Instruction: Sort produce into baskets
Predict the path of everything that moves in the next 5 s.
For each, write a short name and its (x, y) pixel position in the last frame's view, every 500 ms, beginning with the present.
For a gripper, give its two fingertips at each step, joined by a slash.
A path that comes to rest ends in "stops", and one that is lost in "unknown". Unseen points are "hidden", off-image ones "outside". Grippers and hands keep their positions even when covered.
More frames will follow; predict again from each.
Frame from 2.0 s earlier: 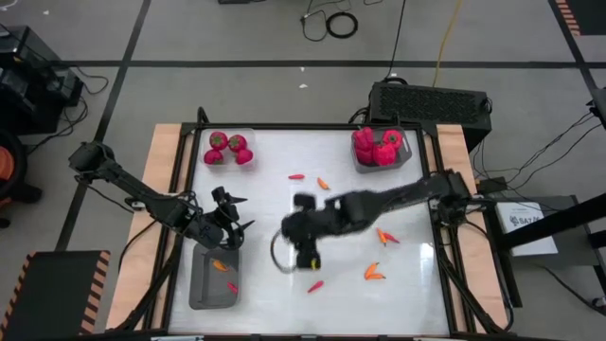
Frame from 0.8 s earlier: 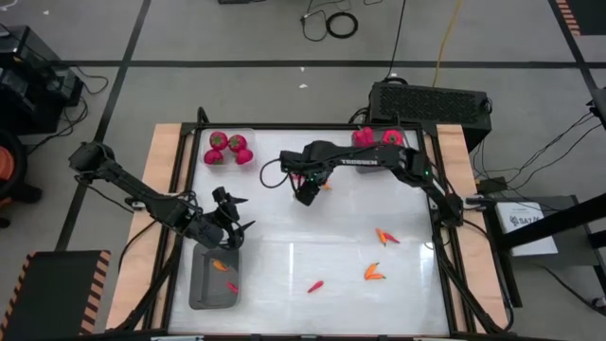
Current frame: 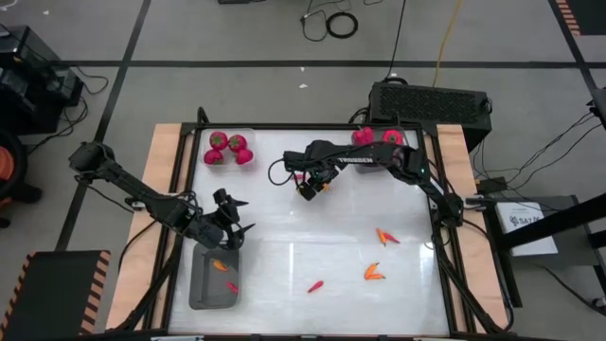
orange chili pepper: (324, 185) hidden hidden (246, 272) (234, 278) (220, 285) (214, 297) (213, 303) stops
robot's right gripper: (322, 185)/(327, 180) (324, 190)/(328, 186) (309, 202)/(309, 201) (259, 260)/(259, 259) (234, 290)/(234, 289) (218, 290)/(218, 288) (216, 293)/(215, 284) (252, 282)/(251, 271) (319, 243)/(320, 234) (376, 237)/(382, 231) (381, 238)/(388, 234)

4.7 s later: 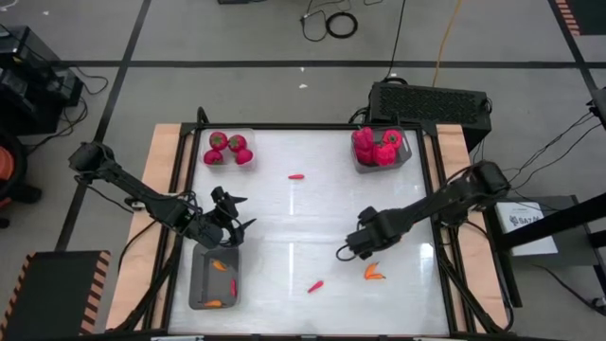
orange chili pepper: hidden hidden hidden hidden (282, 251) (231, 281) (229, 278) (226, 272) stops
robot's right gripper: (376, 239)/(383, 234) (379, 239)/(385, 235) (385, 234)/(386, 233) (371, 230)/(371, 230) (280, 252)/(280, 252) (223, 283)/(223, 281) (223, 285)/(223, 279) (243, 279)/(245, 269) (336, 277)/(337, 267) (369, 283)/(373, 273) (378, 281)/(381, 273)

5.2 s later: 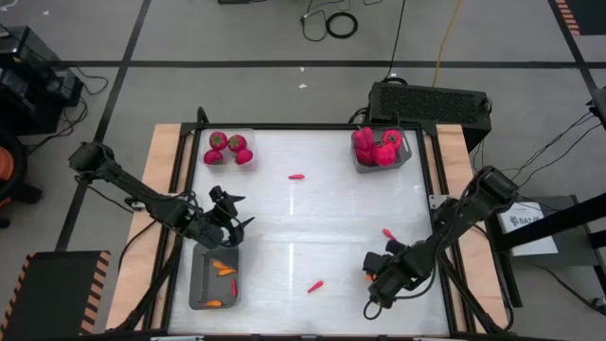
orange chili pepper: (375, 277) hidden (352, 283) (276, 272) (222, 279) stops
robot's right gripper: (378, 281)/(381, 273) (376, 281)/(378, 274) (352, 286)/(352, 285) (272, 272)/(272, 272) (219, 280)/(219, 280) (218, 284)/(218, 274) (262, 277)/(262, 264) (305, 298)/(303, 286) (318, 295)/(317, 283) (316, 294)/(315, 283) (302, 285)/(302, 284)

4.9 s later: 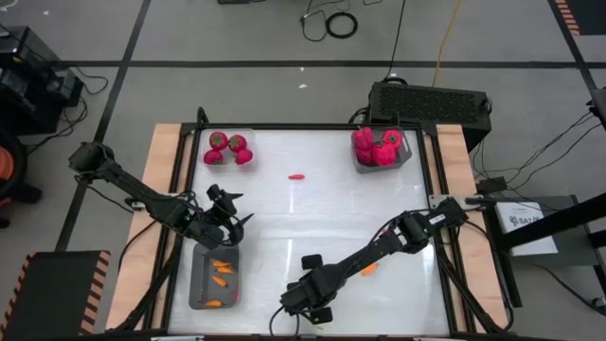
red chili pepper: hidden (250, 278) (230, 272) (230, 278) stops
red chili pepper: hidden hidden (389, 235) hidden hidden (389, 235) hidden hidden hidden (284, 246) (260, 263)
robot's right gripper: (312, 287)/(312, 284) (241, 277)/(241, 275) (224, 275)/(224, 271) (243, 271)/(243, 259) (321, 248)/(322, 236) (368, 234)/(372, 224) (385, 235)/(392, 229) (387, 237)/(390, 235) (333, 232)/(333, 232) (267, 254)/(267, 254) (216, 279)/(216, 279)

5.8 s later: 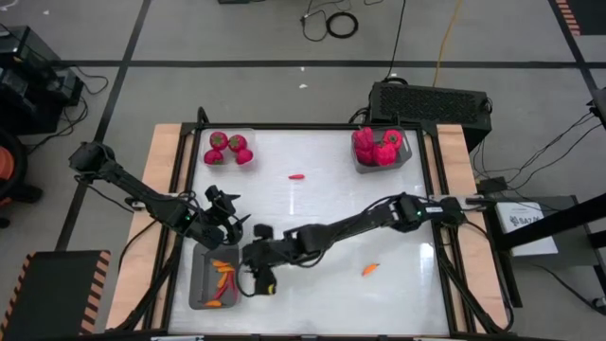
red chili pepper: (296, 176) hidden hidden hidden hidden hidden hidden (219, 277) (213, 275) (208, 274) (208, 274)
robot's right gripper: (242, 271)/(242, 259) (281, 216)/(283, 205) (289, 178)/(293, 169) (293, 180)/(295, 173) (289, 183)/(290, 182) (247, 237)/(247, 237) (217, 275)/(217, 275) (215, 276)/(216, 269) (258, 265)/(258, 252) (324, 261)/(324, 249) (355, 279)/(352, 268)

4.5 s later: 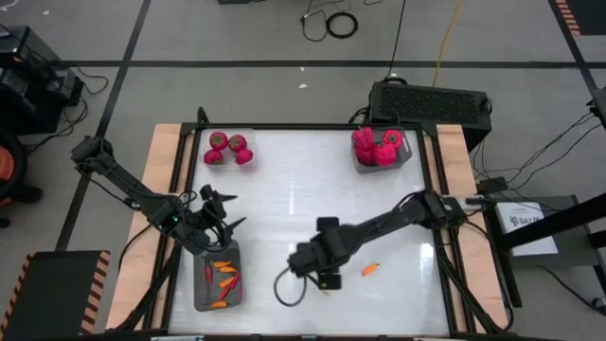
orange chili pepper: (369, 269) hidden hidden hidden hidden hidden (273, 275) (258, 272) (233, 268) (223, 274) (227, 254)
robot's left gripper: (238, 197)/(246, 216) (238, 199)/(246, 218) (240, 208)/(247, 228) (244, 208)/(250, 228) (245, 209)/(251, 230) (239, 212)/(244, 234) (231, 204)/(236, 225) stops
robot's right gripper: (324, 261)/(324, 249) (355, 279)/(352, 268) (375, 282)/(371, 271) (376, 277)/(372, 268) (373, 270)/(373, 270) (350, 269)/(350, 269) (286, 279)/(286, 278) (248, 270)/(248, 270) (228, 269)/(228, 269) (216, 276)/(216, 274) (217, 272)/(217, 264)

